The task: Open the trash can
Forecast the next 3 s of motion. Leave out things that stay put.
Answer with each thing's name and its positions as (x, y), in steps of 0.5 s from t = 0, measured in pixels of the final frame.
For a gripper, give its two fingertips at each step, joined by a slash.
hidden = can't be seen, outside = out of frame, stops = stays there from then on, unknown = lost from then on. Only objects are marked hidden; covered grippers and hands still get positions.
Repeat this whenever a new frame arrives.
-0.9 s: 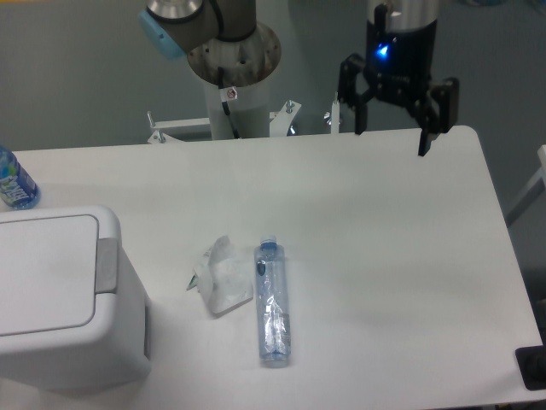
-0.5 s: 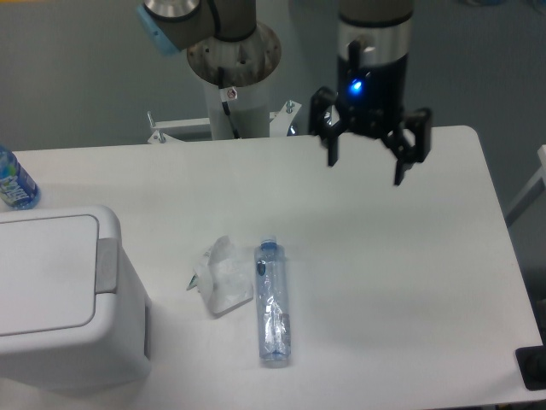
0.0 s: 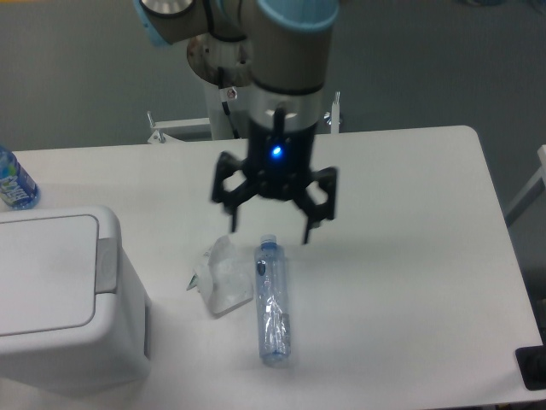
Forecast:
gripper: (304, 238)/(237, 230) (216, 269)/(147, 257) (190, 278)/(122, 264) (183, 286)/(116, 272) (183, 288)/(116, 274) (183, 289)/(116, 275) (219, 286)/(143, 270)

